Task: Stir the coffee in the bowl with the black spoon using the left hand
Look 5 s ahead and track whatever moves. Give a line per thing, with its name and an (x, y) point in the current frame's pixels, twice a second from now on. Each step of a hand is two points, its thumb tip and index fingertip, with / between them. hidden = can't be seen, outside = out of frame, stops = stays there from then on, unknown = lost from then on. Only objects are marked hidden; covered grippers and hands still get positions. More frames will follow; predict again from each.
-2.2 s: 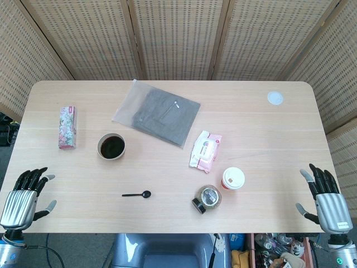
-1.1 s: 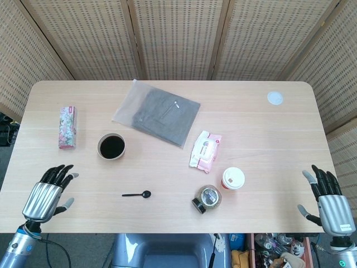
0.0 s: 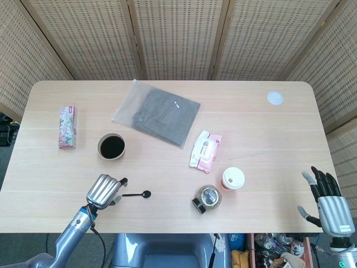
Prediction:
left robot hand: (120, 197)/(126, 184) (124, 199)/(130, 187) (127, 198)/(132, 187) (128, 195)/(133, 185) (129, 194)/(134, 184) (128, 194)/(132, 183) (127, 192)/(130, 186) stops
right robot hand: (298, 207)/(303, 173) (301, 208)/(306, 174) (304, 208)/(309, 174) (305, 209)/(311, 174) (306, 210)/(313, 175) (307, 210)/(313, 175) (307, 210)/(314, 176) stops

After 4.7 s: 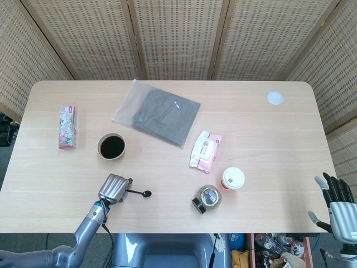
black spoon: (138, 192) (138, 193) (138, 194) (138, 193) (134, 194) (132, 186) (124, 166) (111, 150) (106, 144) (108, 144) (115, 145)
left robot hand: (127, 192)/(129, 187) (127, 192)/(129, 187) (127, 192)/(129, 187) (126, 191)/(129, 187) (124, 190)/(126, 186) (121, 182)/(123, 177) (113, 161)/(116, 156) (107, 145)/(110, 140) (102, 140)/(104, 135) (105, 140)/(108, 136) (116, 143)/(119, 138)

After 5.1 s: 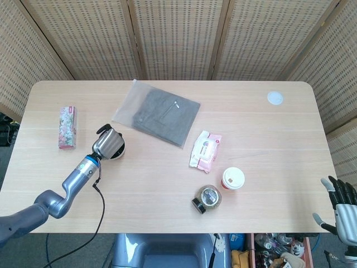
black spoon: (116, 145) (116, 143) (111, 143) (112, 145) (112, 142) (110, 144) (111, 146) (111, 143) stops
left robot hand: (117, 143)/(120, 138) (118, 140)/(121, 135) (110, 140)/(113, 135) (113, 141)/(116, 136) (112, 138)/(115, 133) (110, 141)/(113, 136) (112, 144)/(115, 139) (112, 140)/(114, 135) (109, 138)/(112, 133) (106, 139)/(111, 127) (98, 146)/(107, 120)

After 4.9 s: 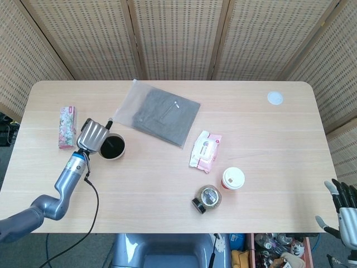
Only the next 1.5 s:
left robot hand: (101, 143)/(111, 119) (87, 156)/(91, 126) (61, 183)/(52, 145) (54, 208)/(41, 171)
right robot hand: (316, 217)/(325, 182) (310, 213)/(316, 179) (306, 213)/(312, 178) (302, 212)/(305, 177)

